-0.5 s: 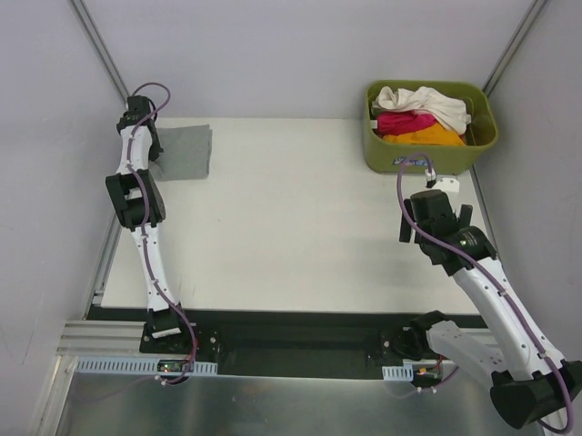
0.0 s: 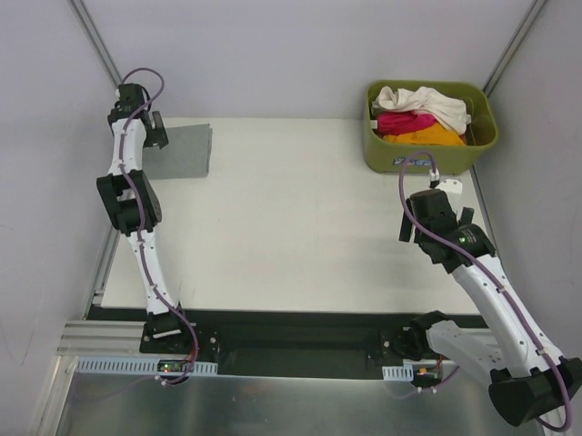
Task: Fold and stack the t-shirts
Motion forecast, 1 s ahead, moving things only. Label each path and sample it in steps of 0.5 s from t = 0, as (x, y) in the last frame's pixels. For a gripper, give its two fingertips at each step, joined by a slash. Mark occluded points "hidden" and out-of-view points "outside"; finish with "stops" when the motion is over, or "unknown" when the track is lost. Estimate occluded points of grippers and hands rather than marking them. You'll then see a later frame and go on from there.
robot's left gripper: (130, 152)/(159, 146) (199, 185)/(228, 174) (218, 244)/(246, 236)
robot's right gripper: (414, 231)/(451, 237) (397, 243)/(430, 250) (388, 238)/(419, 245)

